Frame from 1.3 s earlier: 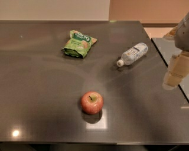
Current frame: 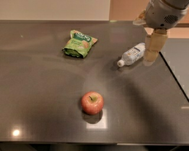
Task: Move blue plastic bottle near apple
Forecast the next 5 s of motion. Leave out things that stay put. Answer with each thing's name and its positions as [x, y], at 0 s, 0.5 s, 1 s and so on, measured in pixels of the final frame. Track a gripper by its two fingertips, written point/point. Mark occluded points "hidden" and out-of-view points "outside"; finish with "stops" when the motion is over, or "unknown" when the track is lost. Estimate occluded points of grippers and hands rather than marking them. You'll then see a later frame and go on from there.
clear plastic bottle with blue label: [133, 54] [133, 54] [133, 54] [133, 54] [133, 54] [133, 54] [133, 54] [134, 55] [133, 56] [129, 58] [121, 62]
robot gripper: [147, 64]/[134, 23] [143, 59]/[127, 22] [138, 53]/[120, 22] [140, 57]/[120, 29] [142, 62]/[120, 36] [143, 64]/[122, 40] [142, 63]/[124, 44] [139, 62]/[127, 49] [136, 62]/[127, 51] [132, 63]/[123, 52] [124, 68]/[117, 56]

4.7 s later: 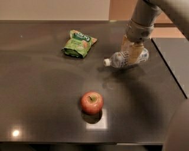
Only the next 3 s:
clear plastic bottle with blue label: [127, 58] [118, 63] [110, 69] [104, 71] [97, 73] [94, 75] [96, 77]
robot gripper: [130, 65]/[122, 53] [121, 70]/[114, 57] [111, 76]/[107, 62] [105, 78]/[101, 64] [98, 80]/[96, 66] [94, 83]/[93, 66] [96, 87]/[93, 61]

